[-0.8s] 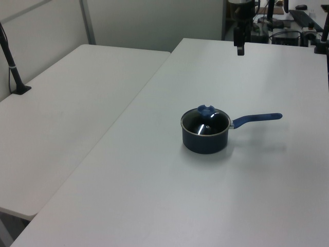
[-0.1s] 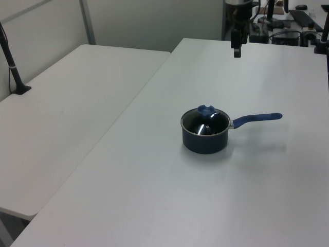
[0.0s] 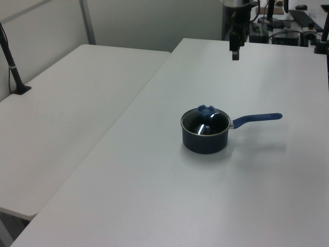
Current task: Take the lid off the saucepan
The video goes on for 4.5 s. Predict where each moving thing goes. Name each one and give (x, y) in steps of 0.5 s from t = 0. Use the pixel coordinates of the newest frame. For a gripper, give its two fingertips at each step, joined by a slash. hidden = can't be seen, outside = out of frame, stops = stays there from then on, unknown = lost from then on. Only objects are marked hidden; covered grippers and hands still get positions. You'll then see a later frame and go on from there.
glass lid with blue knob: (206, 121) (206, 121) (206, 121) (206, 121) (206, 121) (205, 117) (211, 102) (222, 96) (226, 96) (226, 97)
gripper: (241, 48)/(236, 60) (217, 80)/(215, 94) (208, 100)/(206, 114) (208, 104)/(206, 116) (208, 107)/(206, 119) (207, 108)/(205, 117) (214, 90)/(211, 98) (226, 82)/(223, 89) (230, 89)/(226, 96) (227, 80)/(221, 91)

